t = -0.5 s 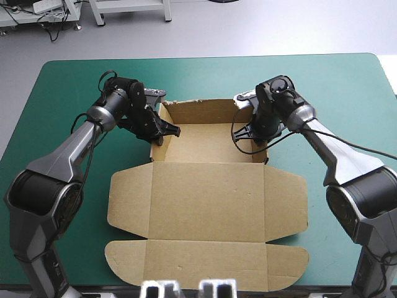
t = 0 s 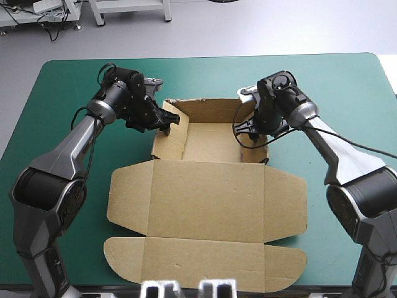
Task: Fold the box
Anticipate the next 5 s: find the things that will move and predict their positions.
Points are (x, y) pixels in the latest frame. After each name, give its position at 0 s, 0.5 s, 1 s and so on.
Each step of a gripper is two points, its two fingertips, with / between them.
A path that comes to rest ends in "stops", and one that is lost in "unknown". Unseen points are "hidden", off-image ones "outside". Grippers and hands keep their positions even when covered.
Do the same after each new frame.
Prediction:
brown cardboard box: (207, 197) (207, 197) (207, 197) (207, 197) (213, 196) (271, 186) (335, 175) stops
left gripper: (164, 132)/(167, 135) (136, 127)/(139, 130) (109, 121)/(111, 125) (91, 172)/(92, 175) (69, 194)/(71, 198) (67, 197)/(69, 200) (67, 197)/(69, 200) (69, 195)/(71, 198) (71, 193)/(74, 196) (88, 218)/(91, 221) (100, 240)/(103, 243)
right gripper: (253, 139)/(257, 138) (256, 122)/(261, 121) (259, 104)/(265, 104) (257, 123)/(275, 122) (260, 140)/(267, 139) outside outside outside outside (346, 194)/(349, 191) (332, 226)/(335, 222)

